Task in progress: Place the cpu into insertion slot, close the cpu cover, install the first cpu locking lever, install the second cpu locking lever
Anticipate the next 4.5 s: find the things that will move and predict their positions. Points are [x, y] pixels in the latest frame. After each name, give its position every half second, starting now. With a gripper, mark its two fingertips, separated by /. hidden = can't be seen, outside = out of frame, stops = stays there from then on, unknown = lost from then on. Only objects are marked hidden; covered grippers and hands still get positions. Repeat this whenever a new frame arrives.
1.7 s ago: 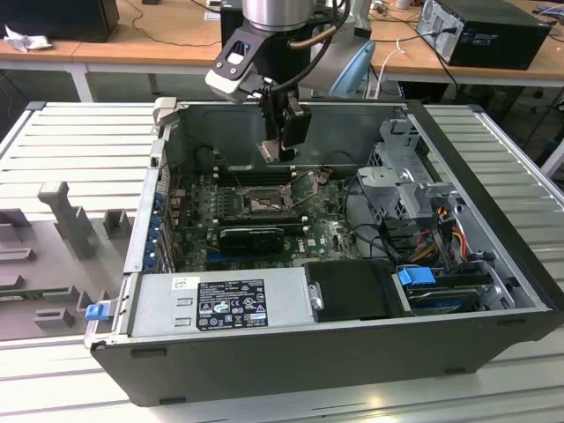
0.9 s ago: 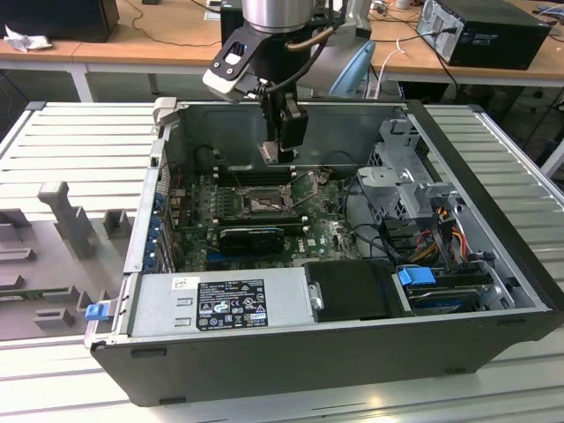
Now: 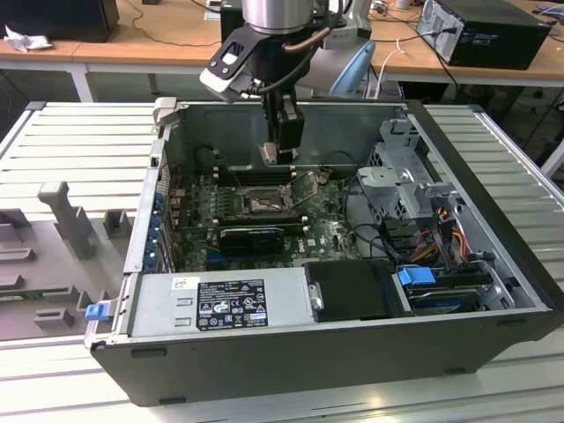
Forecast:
square silver cpu: [277, 153] [277, 155] [277, 156] [277, 157] [276, 160] [276, 161] [276, 162] stops
gripper: [283, 164]/[276, 145] [283, 165]/[276, 146] [283, 166]/[276, 148] [283, 169]/[276, 150] [282, 171]/[276, 153] [282, 173]/[276, 154] [282, 174]/[276, 155] stops

